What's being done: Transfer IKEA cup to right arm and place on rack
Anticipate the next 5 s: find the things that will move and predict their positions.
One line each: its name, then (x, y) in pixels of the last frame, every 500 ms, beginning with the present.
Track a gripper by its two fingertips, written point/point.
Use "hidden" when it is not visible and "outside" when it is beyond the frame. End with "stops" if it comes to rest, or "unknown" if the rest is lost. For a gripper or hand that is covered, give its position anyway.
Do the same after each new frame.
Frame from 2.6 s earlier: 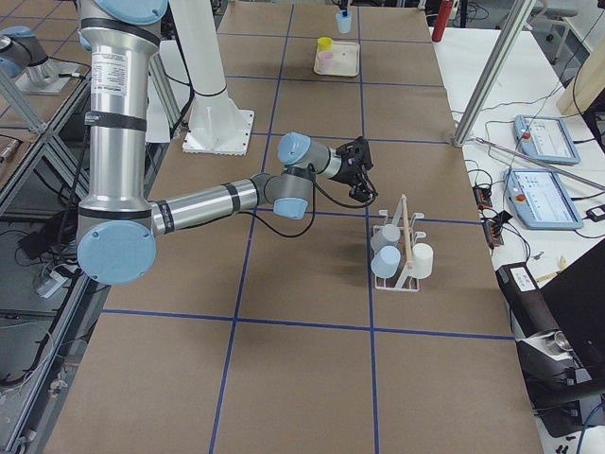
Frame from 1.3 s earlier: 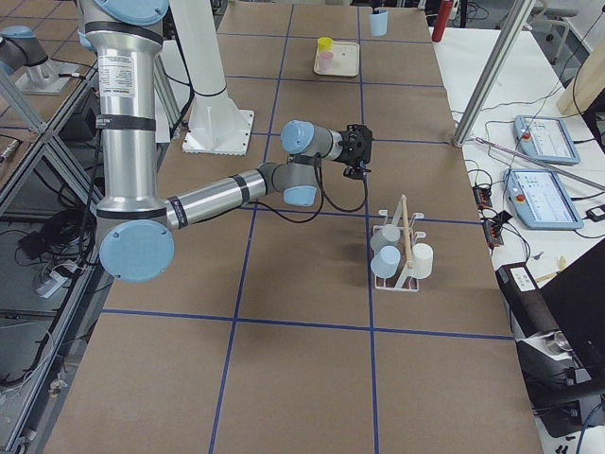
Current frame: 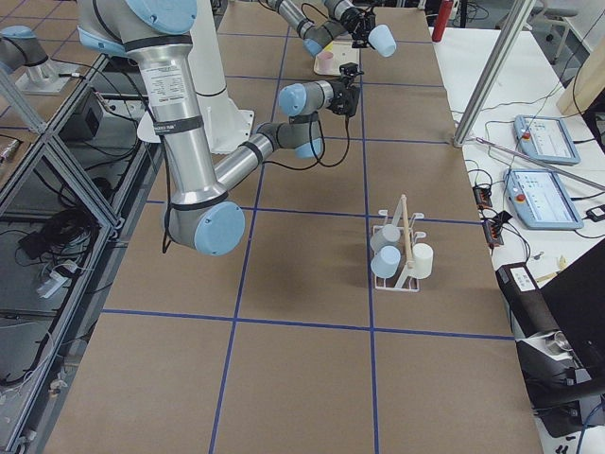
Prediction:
light blue cup: (382, 41) (381, 41) (376, 49) (371, 57) (365, 65) (361, 70) (358, 74) (364, 75) (384, 86) (403, 103) (418, 146)
robot's left gripper: (376, 47)/(377, 46) (376, 48)/(376, 47) (369, 60)/(370, 59) (361, 69)/(362, 68) (355, 72)/(356, 71) (350, 77)/(350, 76) (347, 79)/(348, 78) (343, 84)/(351, 73) (343, 82)/(357, 59) (362, 67)/(373, 45) (378, 48)/(385, 30)
robot's right gripper: (363, 74)/(357, 101) (360, 62)/(354, 88) (362, 58)/(355, 84) (364, 58)/(357, 84) (365, 60)/(358, 86) (365, 60)/(358, 86) (365, 60)/(359, 86) (369, 64)/(364, 83) (388, 69)/(383, 89) (412, 93)/(409, 114) (434, 138)/(433, 158)

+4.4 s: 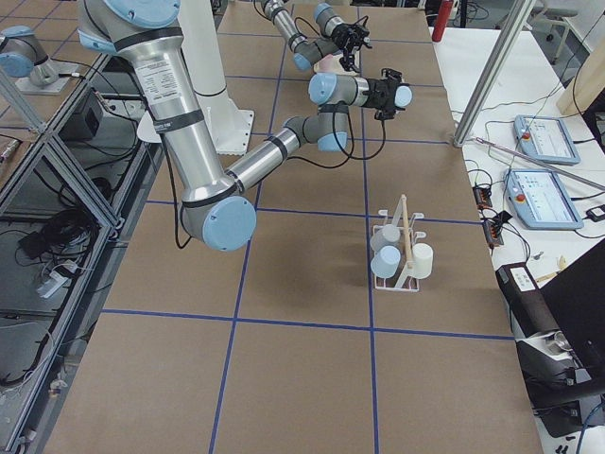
light blue cup: (400, 96) (415, 138) (430, 180) (437, 206) (436, 218) (430, 223) (427, 229) (424, 235) (422, 241) stops
robot's left gripper: (359, 70)/(370, 48) (375, 52)/(382, 33) (389, 24)/(392, 10) (388, 11)/(389, 2) (387, 11)/(388, 3) (387, 11)/(387, 3) (387, 12)/(387, 4) (386, 12)/(387, 4) (386, 12)/(387, 4) (387, 8)/(387, 1) (374, 2)/(371, 2)
robot's right gripper: (408, 87)/(404, 108) (431, 129)/(429, 150) (445, 175)/(447, 192) (448, 199)/(451, 216) (447, 209)/(450, 226) (440, 214)/(443, 230) (434, 220)/(437, 236) (432, 224)/(434, 241) (431, 218)/(434, 241) (434, 203)/(439, 228) (415, 170)/(420, 197)

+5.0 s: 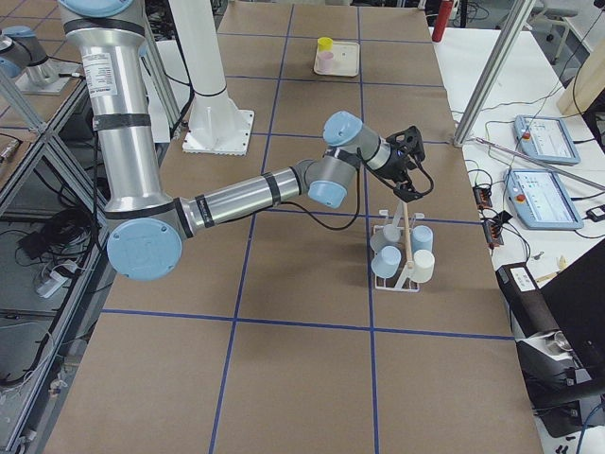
robot's left gripper: (374, 2)/(371, 2) (348, 11)/(342, 16) (328, 23)/(321, 28) (325, 25)/(318, 32) (331, 28)/(324, 36) (334, 29)/(326, 37) (336, 31)/(328, 39) (336, 33)/(330, 40) (335, 34)/(329, 40) (333, 35)/(327, 42) (329, 39)/(325, 43)
robot's right gripper: (415, 171)/(420, 198) (400, 147)/(402, 176) (398, 145)/(399, 174) stops

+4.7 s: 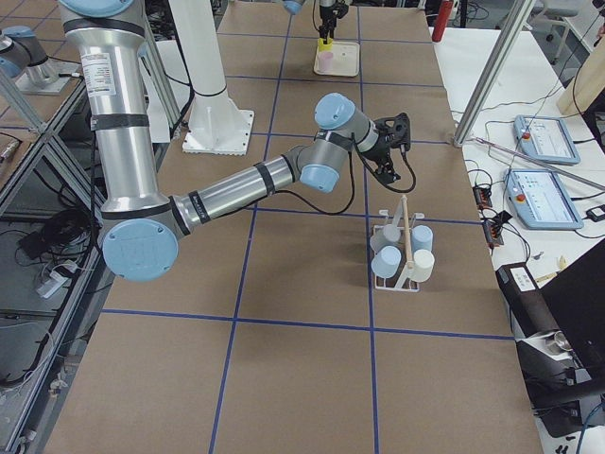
yellow cup: (324, 46) (324, 46) (324, 44) (325, 38) (329, 33) (350, 26) (371, 19) (382, 15) (385, 13) (383, 16) (376, 25)
robot's left gripper: (331, 37)/(325, 43) (328, 40)/(325, 43) (327, 40)/(325, 42) (326, 39)/(325, 40) (331, 22)/(331, 22) (358, 8)/(358, 9) (374, 7)/(374, 7) (379, 12)/(380, 12) (382, 11)/(382, 11) (379, 23)/(380, 22) (370, 32)/(370, 31)
robot's right gripper: (397, 149)/(398, 178) (397, 148)/(398, 177) (397, 149)/(398, 178) (397, 150)/(398, 179) (397, 149)/(398, 178) (397, 147)/(397, 176) (397, 143)/(396, 173) (393, 129)/(389, 159) (391, 102)/(385, 132) (384, 80)/(378, 110) (370, 67)/(366, 96)

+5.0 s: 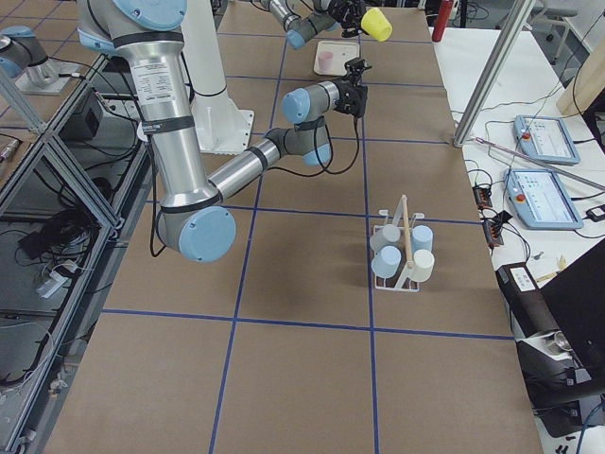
yellow cup: (376, 25) (379, 32) (380, 38) (375, 43) (371, 47) (368, 51) (367, 54) (369, 57) (369, 58) (370, 59) (382, 76)
robot's left gripper: (370, 32)/(370, 31) (376, 40)/(376, 39) (372, 46)/(372, 45) (365, 51)/(365, 50) (362, 54)/(363, 53) (359, 57)/(359, 57) (356, 60)/(357, 59) (357, 63)/(358, 62) (357, 64)/(358, 63) (357, 63)/(358, 62) (349, 69)/(362, 48)
robot's right gripper: (370, 67)/(366, 96) (367, 54)/(363, 82) (368, 47)/(363, 75) (370, 46)/(365, 74) (372, 43)/(367, 71) (373, 44)/(368, 72) (373, 45)/(368, 72) (373, 44)/(368, 72) (373, 45)/(368, 72) (374, 47)/(370, 71) (378, 50)/(374, 70)

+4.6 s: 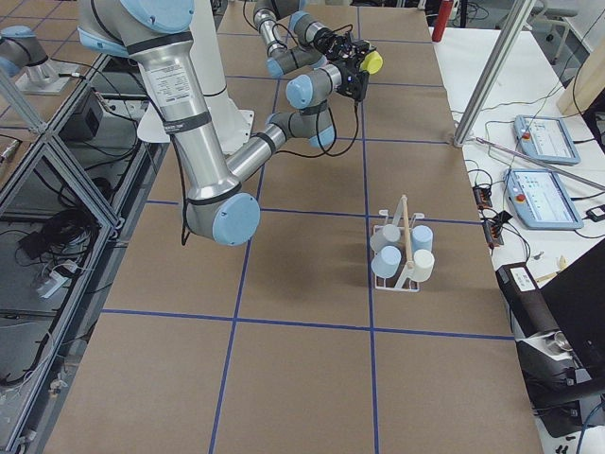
yellow cup: (370, 60) (383, 78) (397, 96) (409, 114) (406, 140) (402, 166) (398, 189) (394, 195) (389, 202) (382, 214) (380, 219)
robot's left gripper: (356, 64)/(358, 60) (348, 69)/(362, 47) (349, 66)/(362, 39) (358, 65)/(369, 40) (364, 62)/(372, 41) (366, 63)/(374, 45) (365, 65)/(374, 48) (365, 66)/(373, 49) stops
robot's right gripper: (375, 48)/(370, 70) (379, 50)/(375, 70) (393, 66)/(390, 88) (416, 106)/(414, 127) (425, 150)/(424, 169) (415, 172)/(414, 188) (406, 180)/(404, 195) (398, 184)/(396, 199) (397, 194)/(395, 208) (397, 195)/(395, 209) (395, 193)/(393, 212)

